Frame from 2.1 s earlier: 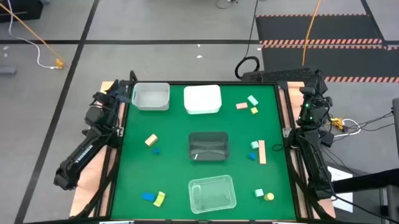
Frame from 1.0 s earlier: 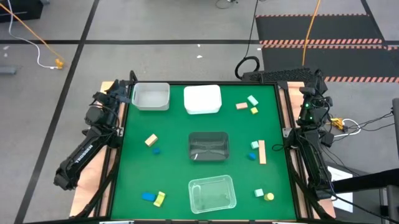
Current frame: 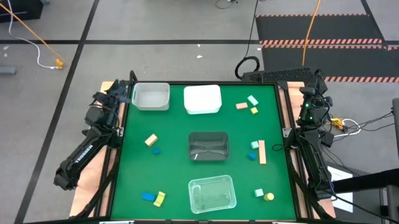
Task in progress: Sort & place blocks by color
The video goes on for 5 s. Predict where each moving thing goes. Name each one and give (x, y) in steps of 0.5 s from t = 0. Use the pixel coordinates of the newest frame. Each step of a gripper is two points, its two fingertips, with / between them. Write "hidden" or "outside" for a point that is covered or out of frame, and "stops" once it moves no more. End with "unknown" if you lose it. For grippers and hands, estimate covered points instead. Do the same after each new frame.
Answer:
robot's left gripper: (119, 80)/(125, 80) (119, 80)/(125, 80) (119, 80)/(125, 80) (119, 80)/(125, 80) (119, 79)/(124, 80) (115, 78)/(117, 77) (116, 74)/(117, 78) (135, 77)/(140, 81) (156, 107)/(161, 112) (155, 126)/(161, 131) (148, 134)/(156, 140)

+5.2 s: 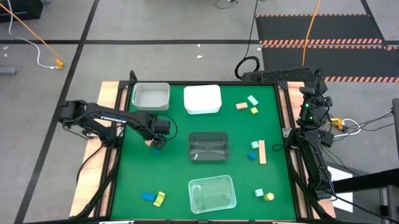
tan wooden block: (151, 140) (164, 128) (176, 116) (189, 104) (199, 100) hidden hidden hidden hidden hidden hidden
robot's left gripper: (149, 136)/(156, 142) (150, 139)/(153, 142) (159, 134)/(162, 137) (190, 102)/(193, 107) (201, 97)/(202, 103) (194, 85)/(197, 89) (162, 81)/(167, 83) (153, 91)/(158, 92) (151, 98)/(156, 98) (154, 96)/(162, 97) (170, 92)/(176, 95)

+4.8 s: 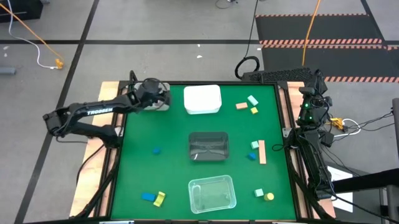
robot's left gripper: (164, 89)/(171, 91) (176, 103)/(181, 108) (179, 120)/(182, 127) (172, 134)/(176, 142) (162, 141)/(167, 147) (154, 142)/(160, 146) (151, 146)/(159, 150) (150, 151)/(158, 155) (154, 147)/(160, 153) (157, 150)/(159, 152) (162, 153)/(163, 154)

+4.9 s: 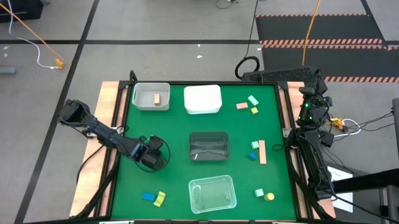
blue triangular block: hidden hidden (196, 148) (198, 140) (200, 130) (201, 122) (202, 116) (202, 114) stops
robot's left gripper: (160, 152)/(161, 153) (180, 154)/(180, 155) (194, 148)/(194, 148) (198, 138)/(198, 138) (199, 132)/(199, 132) (198, 115)/(198, 115) stops
robot's right gripper: (315, 78)/(317, 81) (315, 78)/(317, 81) (315, 78)/(317, 81) (315, 78)/(317, 81) (315, 78)/(317, 81) (315, 78)/(317, 81) (293, 78)/(289, 80) (280, 95)/(275, 94) (288, 87)/(283, 84) (266, 92)/(261, 92) (253, 110)/(247, 110)

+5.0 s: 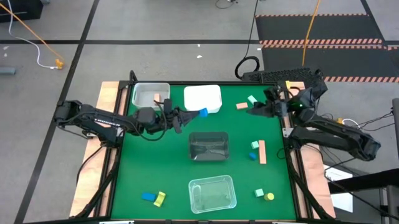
blue triangular block: (203, 113) (210, 118) (217, 112) (220, 117) (221, 121) (222, 121) (222, 121) (222, 121) (223, 120) (221, 108) (218, 96)
robot's left gripper: (199, 113)/(199, 113) (207, 117)/(207, 117) (213, 112)/(213, 112) (216, 118)/(216, 118) (218, 119)/(218, 119) (218, 118)/(218, 118) (218, 119)/(218, 119) (218, 120)/(218, 120) (218, 120)/(219, 121) (220, 123)/(219, 125) (220, 128)/(218, 130)
robot's right gripper: (253, 110)/(247, 110) (237, 109)/(235, 102) (223, 119)/(222, 109) (218, 124)/(217, 114) (215, 124)/(215, 118) (215, 124)/(215, 118) (215, 124)/(215, 116) (215, 122)/(215, 117) (217, 123)/(217, 119) (219, 106)/(220, 102) (211, 95)/(213, 92)

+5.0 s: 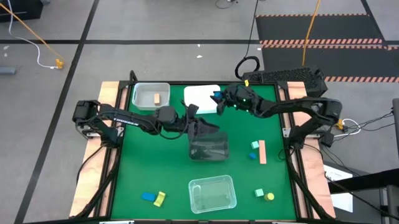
blue triangular block: (218, 95) (218, 95) (209, 105) stops
yellow arch block: (160, 199) (160, 199) (160, 199) (160, 199) (160, 199) (160, 199) (160, 199) (162, 197) (172, 176) (190, 138) (202, 117)
robot's left gripper: (220, 128)/(218, 131) (220, 127)/(218, 130) (219, 132)/(218, 134) (199, 168)/(200, 169) (178, 197)/(185, 199) (156, 194)/(165, 196) (157, 193)/(166, 195) (159, 193)/(165, 194) (171, 168)/(175, 169) (191, 128)/(194, 128) (200, 110)/(202, 110)
robot's right gripper: (211, 94)/(213, 91) (210, 93)/(213, 91) (210, 91)/(214, 87) (222, 103)/(226, 97) (224, 107)/(228, 100) (225, 109)/(228, 102) (226, 111)/(229, 104) (226, 110)/(229, 104) (225, 109)/(228, 103) (221, 113)/(222, 108) (218, 118)/(219, 111)

